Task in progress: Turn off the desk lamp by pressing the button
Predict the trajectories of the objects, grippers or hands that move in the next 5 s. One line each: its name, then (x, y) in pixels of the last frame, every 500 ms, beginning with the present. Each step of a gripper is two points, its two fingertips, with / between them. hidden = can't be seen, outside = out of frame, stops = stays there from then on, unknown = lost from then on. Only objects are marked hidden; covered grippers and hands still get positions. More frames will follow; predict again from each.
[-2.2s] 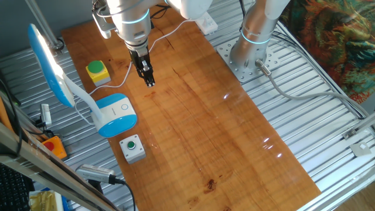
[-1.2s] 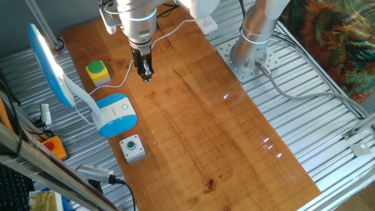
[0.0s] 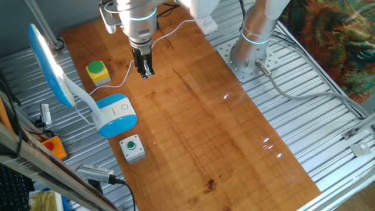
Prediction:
gripper: (144, 78)/(144, 78) (143, 79)/(143, 79) (142, 83)/(142, 83) (135, 91)/(135, 91) (129, 96)/(129, 96) (125, 97)/(125, 97) (123, 100)/(123, 100) (122, 102)/(122, 102) (121, 105)/(121, 105) stops

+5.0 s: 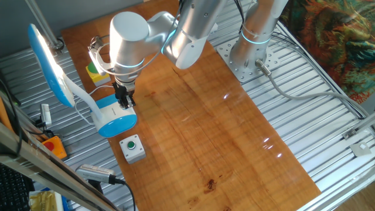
gripper: (122, 107)/(122, 107) (122, 107)/(122, 107) (122, 107)/(122, 107) (123, 107)/(123, 107) (123, 107)/(123, 107) (123, 107)/(123, 107) (123, 107)/(123, 107) (122, 106)/(122, 106) (122, 99)/(122, 99) (126, 92)/(126, 92) (128, 89)/(128, 89)

